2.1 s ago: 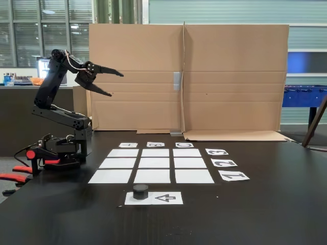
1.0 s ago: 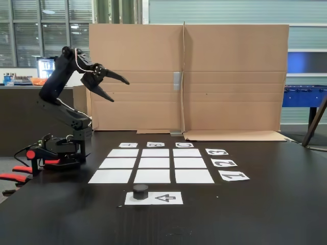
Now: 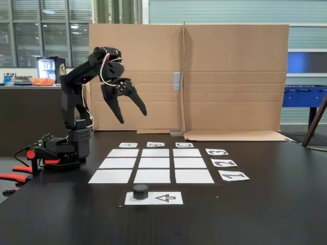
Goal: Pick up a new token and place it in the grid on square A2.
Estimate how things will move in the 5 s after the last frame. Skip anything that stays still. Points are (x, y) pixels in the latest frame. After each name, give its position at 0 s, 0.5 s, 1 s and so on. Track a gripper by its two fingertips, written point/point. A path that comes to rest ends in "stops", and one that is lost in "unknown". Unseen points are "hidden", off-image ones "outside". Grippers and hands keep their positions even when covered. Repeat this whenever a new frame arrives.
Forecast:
black cylindrical token: (141, 192) (141, 192) (141, 192) (141, 192) (141, 192) (141, 192) (141, 192) (141, 192) (140, 192) (138, 191) (140, 185)
black robot gripper: (123, 123)/(146, 115) (127, 142)/(151, 138) (126, 160)/(152, 160) (125, 172)/(152, 172) (127, 179)/(155, 179) (129, 184)/(158, 183) (130, 185)/(159, 184) (130, 187)/(158, 186) (128, 189)/(154, 189) (129, 190)/(148, 192) (131, 185)/(149, 186)

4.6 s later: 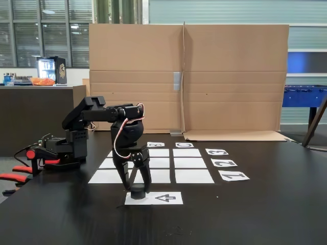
black cylindrical token: (138, 191) (141, 184) (144, 175) (150, 159) (146, 140) (137, 143) (128, 148) (123, 151) (121, 150) (120, 150) (119, 152)
black robot gripper: (129, 190)/(147, 192) (132, 183)/(150, 185) (136, 175)/(153, 176) (142, 159)/(159, 160) (139, 141)/(155, 139) (130, 144)/(144, 143) (122, 148)/(134, 147) (117, 152)/(129, 150) (115, 151)/(127, 149) (114, 151)/(126, 148) (113, 154)/(124, 151)

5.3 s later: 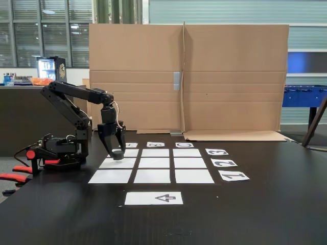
black robot gripper: (112, 157)/(123, 154) (111, 159)/(123, 156) (111, 159)/(124, 155) (111, 160)/(126, 154) (111, 159)/(127, 152) (113, 150)/(130, 142) (118, 131)/(136, 121) (126, 112)/(141, 100) (124, 96)/(134, 82) (117, 88)/(125, 68) (109, 89)/(115, 66)

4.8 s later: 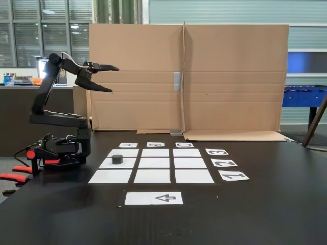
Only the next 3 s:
black robot gripper: (112, 91)/(119, 69) (105, 86)/(108, 62) (104, 85)/(105, 61) (102, 84)/(103, 60) stops

